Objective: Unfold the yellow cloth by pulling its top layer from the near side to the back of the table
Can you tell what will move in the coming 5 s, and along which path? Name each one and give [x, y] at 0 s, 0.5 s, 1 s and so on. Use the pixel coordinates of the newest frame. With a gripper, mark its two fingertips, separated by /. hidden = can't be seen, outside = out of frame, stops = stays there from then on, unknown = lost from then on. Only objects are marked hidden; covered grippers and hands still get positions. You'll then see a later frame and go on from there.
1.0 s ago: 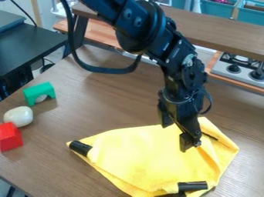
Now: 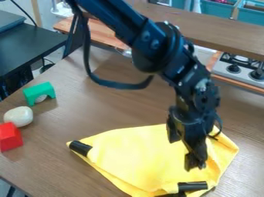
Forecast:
black robot gripper: [173, 141]/[189, 169] [176, 150]/[189, 178] [179, 159]/[190, 186] [183, 169]/[190, 192] [187, 181]/[191, 187] [187, 183]/[191, 189] [184, 172]/[191, 195] [182, 173]/[188, 189] [181, 174]/[185, 183] [170, 155]/[173, 160] [153, 122]/[156, 127]

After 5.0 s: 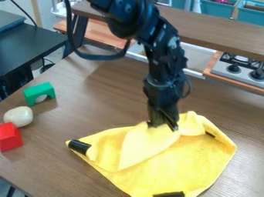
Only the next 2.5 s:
yellow cloth: [158, 156] [154, 148] [150, 143] [148, 140] [146, 137] [146, 139]
black robot gripper: [153, 122]/[156, 127] [150, 99]/[153, 103] [147, 83]/[150, 87] [145, 79]/[147, 83] [142, 75]/[144, 79] [138, 78]/[144, 91]

